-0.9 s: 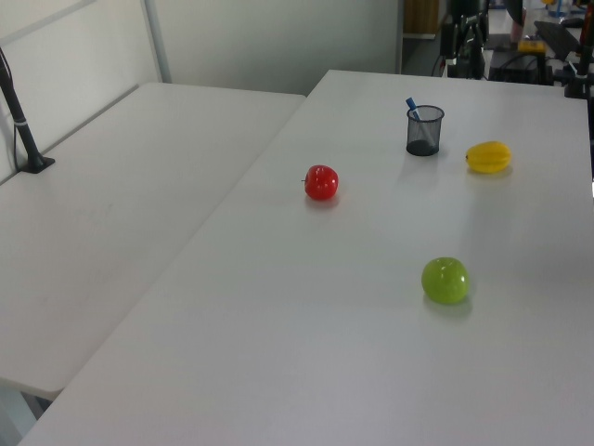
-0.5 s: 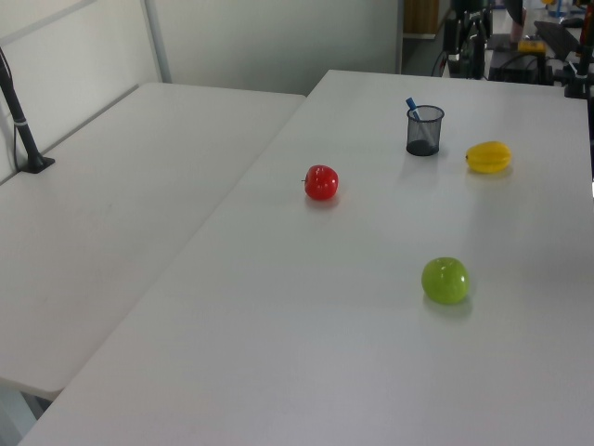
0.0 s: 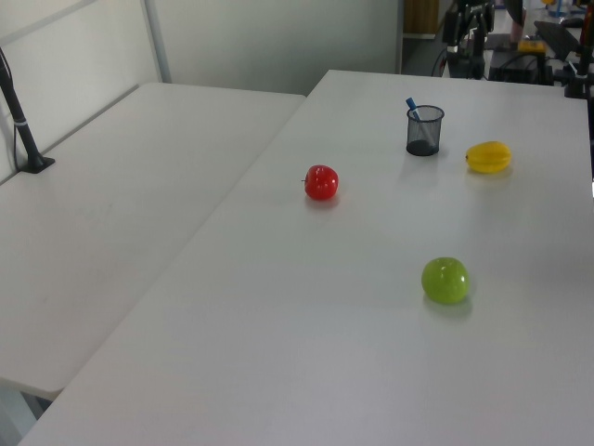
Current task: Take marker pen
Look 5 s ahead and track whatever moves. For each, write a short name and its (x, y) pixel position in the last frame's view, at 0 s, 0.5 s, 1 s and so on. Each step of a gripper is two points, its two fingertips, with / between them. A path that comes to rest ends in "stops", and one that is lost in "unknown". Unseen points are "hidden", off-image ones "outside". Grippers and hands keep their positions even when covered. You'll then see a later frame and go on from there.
blue and white marker pen: (421, 123) (421, 123) (421, 123) (421, 123) (422, 123) (425, 123) (428, 107) (426, 79) (436, 77) (446, 118) (456, 160)
gripper: (476, 57)/(453, 66) (454, 50)/(429, 57) (440, 74)/(414, 82) (435, 75)/(410, 85) (430, 95)/(411, 106) (424, 102)/(416, 108) (422, 93)/(417, 96) (425, 60)/(420, 61) (433, 52)/(428, 52) (432, 97)/(427, 99) (435, 143)/(433, 146)

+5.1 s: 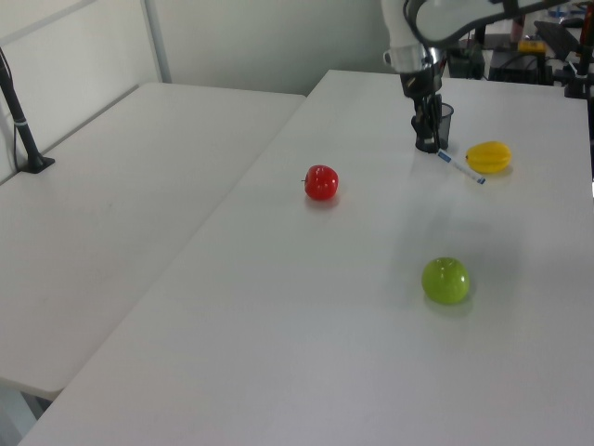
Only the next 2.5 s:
blue and white marker pen: (457, 164) (470, 211) (471, 220) (471, 226) stops
gripper: (435, 148)/(433, 151) (446, 202)/(445, 206) (450, 206)/(449, 214) (445, 177)/(440, 200) (470, 96)/(455, 111) (497, 65)/(480, 78)

